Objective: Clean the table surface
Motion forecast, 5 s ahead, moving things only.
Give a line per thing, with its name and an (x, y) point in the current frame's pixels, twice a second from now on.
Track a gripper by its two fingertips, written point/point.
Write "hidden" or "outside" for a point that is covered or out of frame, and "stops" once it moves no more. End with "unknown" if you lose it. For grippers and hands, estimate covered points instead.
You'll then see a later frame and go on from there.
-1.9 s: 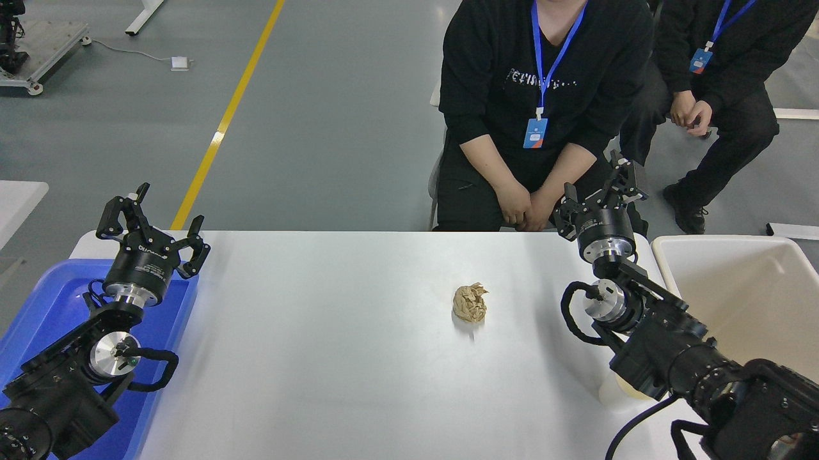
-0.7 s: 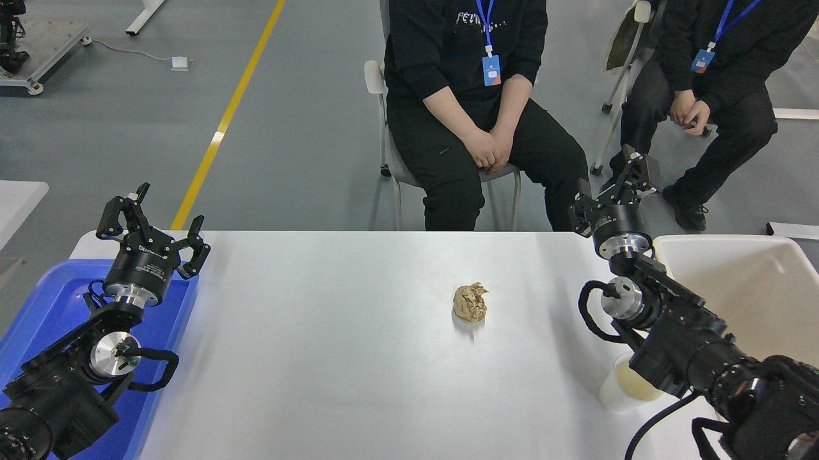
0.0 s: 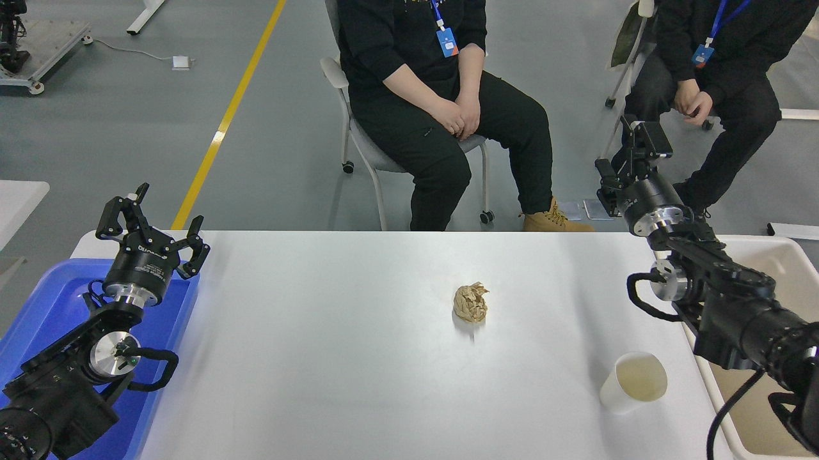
white paper cup: (632, 382) (632, 382) (632, 382) (632, 382) (632, 382) (632, 382) (632, 382) (632, 382) (631, 374) (617, 338) (601, 264)
robot's right gripper: (626, 113)/(602, 154) (635, 113)/(638, 151) (611, 211)/(650, 211) (623, 282)/(658, 258) (657, 323)/(691, 301) (651, 358)/(683, 337) (633, 380)/(662, 359) (632, 379)/(652, 365) (634, 369)/(634, 369) (630, 354)/(630, 354) (596, 264)/(596, 264)

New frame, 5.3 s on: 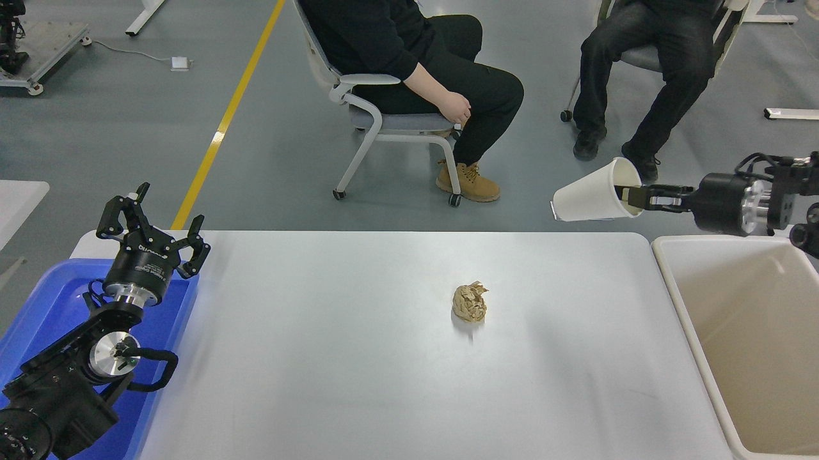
white paper cup: (598, 193) (712, 131) (795, 157) hidden (804, 276) (794, 321) (759, 375) hidden hidden hidden hidden
robot's right gripper: (611, 182)/(611, 182) (727, 130)/(727, 130) outside outside outside (811, 331)/(811, 331) (785, 327)/outside (794, 289)/outside outside outside/(813, 58) (760, 29)/(714, 83)

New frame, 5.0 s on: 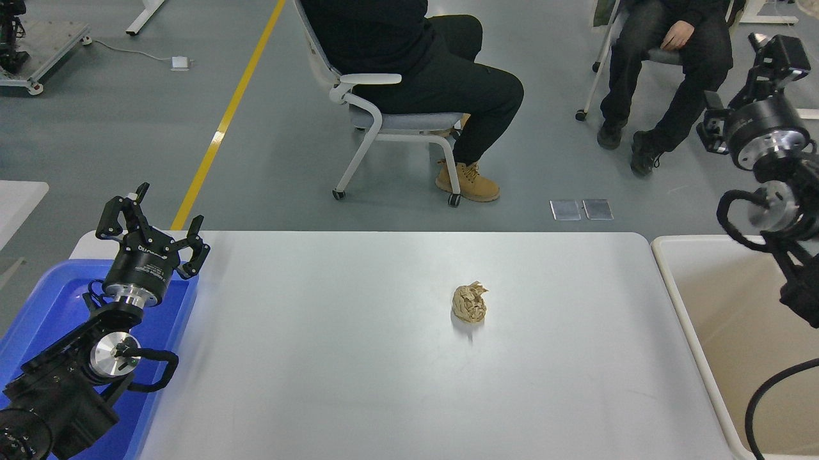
robot's right gripper: (757, 32)/(711, 85) (692, 128)/(654, 171) (688, 157)/(650, 195) (697, 146)/(660, 186) (704, 133)/(674, 176) (637, 99)/(643, 140) (502, 170)/(537, 180) (445, 253)/(482, 242) (454, 294)/(490, 281) (459, 306)/(495, 293) (459, 314)/(495, 302)

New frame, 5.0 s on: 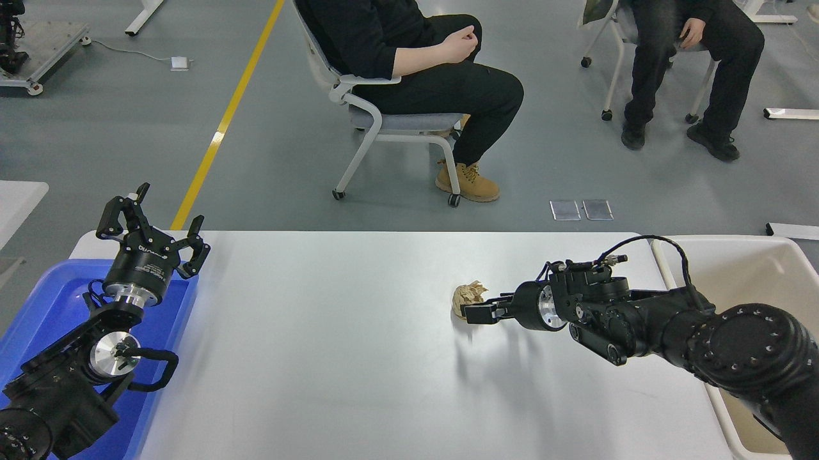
robot's right gripper: (459, 314)/(495, 302) (450, 293)/(486, 283) (439, 297)/(475, 286) (455, 279)/(491, 272) (451, 220)/(488, 219) (438, 158)/(477, 157) (435, 230)/(472, 217) (454, 308)/(488, 289) (458, 330)/(492, 310) (450, 324)/(485, 308) (450, 327)/(484, 313)

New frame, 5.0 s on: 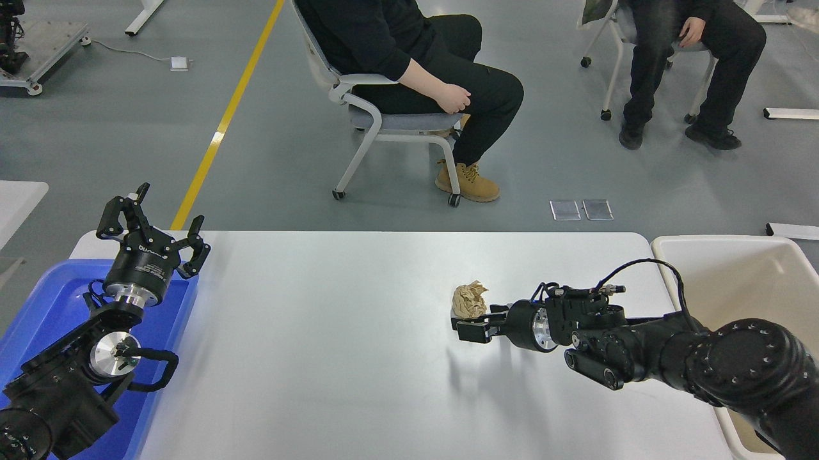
crumpled brown paper ball: (470, 303) (470, 303) (470, 303) (469, 302) (468, 300) (468, 297) (453, 272) (485, 209) (592, 147) (732, 162) hidden
robot's right gripper: (450, 327)/(484, 313) (457, 326)/(487, 313) (463, 326)/(493, 313) (466, 324)/(482, 317) (472, 325)/(472, 325) (472, 326)/(472, 326) (452, 291)/(452, 291) (473, 221)/(473, 221) (590, 151)/(590, 151) (745, 165)/(745, 165) outside

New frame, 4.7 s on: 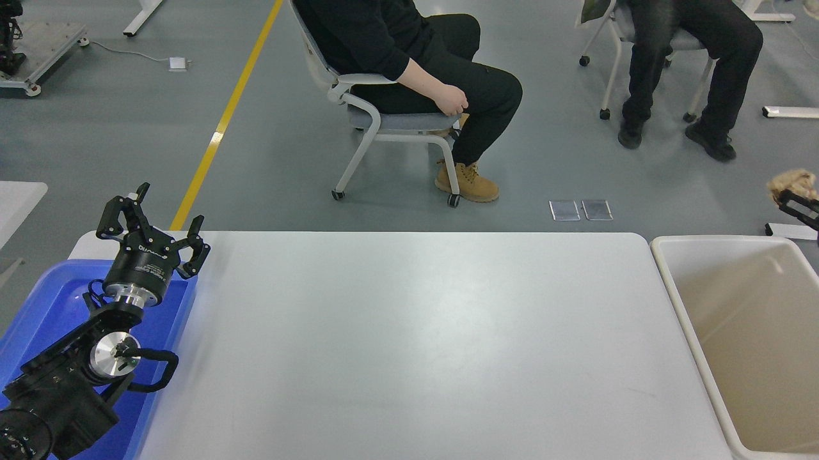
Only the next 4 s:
crumpled brown paper ball: (792, 187) hidden (804, 330) (731, 369) hidden hidden hidden hidden hidden
robot's right gripper: (787, 199)/(787, 199) outside (812, 333)/(812, 333) (761, 326)/(804, 349) (767, 269)/(812, 299) (810, 132)/outside outside/(787, 85) (733, 30)/(686, 80) (668, 120)/(631, 161)

